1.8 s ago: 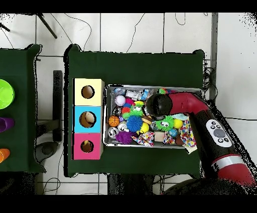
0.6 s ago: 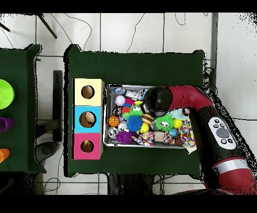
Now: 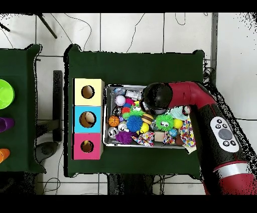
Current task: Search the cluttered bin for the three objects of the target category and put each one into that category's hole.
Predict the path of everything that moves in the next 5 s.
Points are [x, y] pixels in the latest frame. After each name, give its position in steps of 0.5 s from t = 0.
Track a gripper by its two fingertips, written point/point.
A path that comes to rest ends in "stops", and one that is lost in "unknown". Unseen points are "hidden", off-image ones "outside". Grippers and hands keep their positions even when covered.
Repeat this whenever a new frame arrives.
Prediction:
gripper: [151, 105]/[151, 105] [151, 102]/[151, 102] [149, 103]/[149, 103] [146, 107]/[146, 107] [142, 112]/[142, 112] [138, 120]/[138, 120] [134, 127]/[134, 127] [131, 131]/[131, 131] [128, 136]/[128, 136] [124, 137]/[124, 137] [118, 139]/[118, 139]

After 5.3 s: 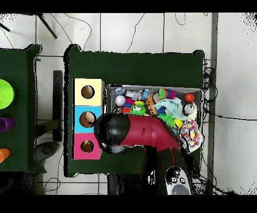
small orange and white snack packet: hidden hidden hidden hidden hidden hidden [100, 140] [99, 139] [95, 142] [94, 147] [96, 153]
gripper: [115, 142]/[115, 142] [111, 146]/[111, 146] [105, 145]/[105, 145] [105, 145]/[105, 145] [104, 145]/[104, 145] [104, 145]/[104, 145] [103, 146]/[103, 146] [101, 146]/[101, 146] [97, 148]/[97, 148] [96, 154]/[96, 154] [97, 158]/[97, 158]

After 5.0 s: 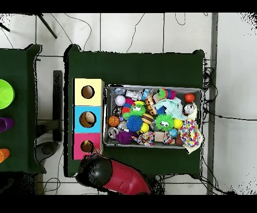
small orange and white snack packet: [96, 153] [94, 154] [93, 153] [92, 153] [89, 153] [88, 153] [87, 149] [86, 144] [85, 145] [85, 147] [87, 148]
gripper: [97, 158]/[97, 158] [94, 159]/[94, 159] [94, 159]/[94, 159] [93, 159]/[93, 159] [91, 159]/[91, 159] [89, 159]/[89, 159] [87, 157]/[87, 157] [86, 149]/[86, 149] [85, 150]/[85, 150] [85, 152]/[85, 152] [87, 153]/[87, 153]

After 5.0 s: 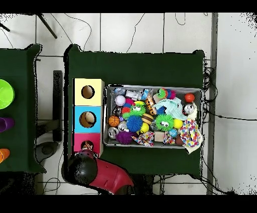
gripper: [87, 153]/[87, 153] [88, 153]/[88, 153] [92, 149]/[92, 149] [91, 149]/[91, 149] [90, 148]/[90, 148] [89, 148]/[89, 148] stops

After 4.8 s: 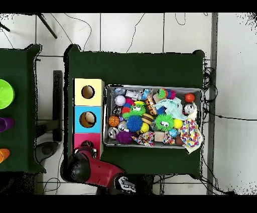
gripper: [89, 146]/[89, 146] [90, 146]/[90, 146] [89, 145]/[91, 145] [89, 143]/[94, 143] [89, 143]/[94, 143] [91, 143]/[92, 143] [91, 143]/[92, 143] [91, 143]/[93, 143] [91, 147]/[91, 147] stops

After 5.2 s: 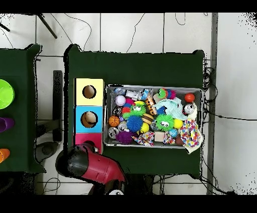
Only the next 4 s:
gripper: [88, 146]/[94, 147] [87, 146]/[95, 147] [87, 146]/[95, 147] [93, 148]/[93, 148] [91, 150]/[91, 150] [84, 157]/[84, 157] [83, 154]/[83, 154] [84, 150]/[84, 150] [85, 148]/[85, 148]

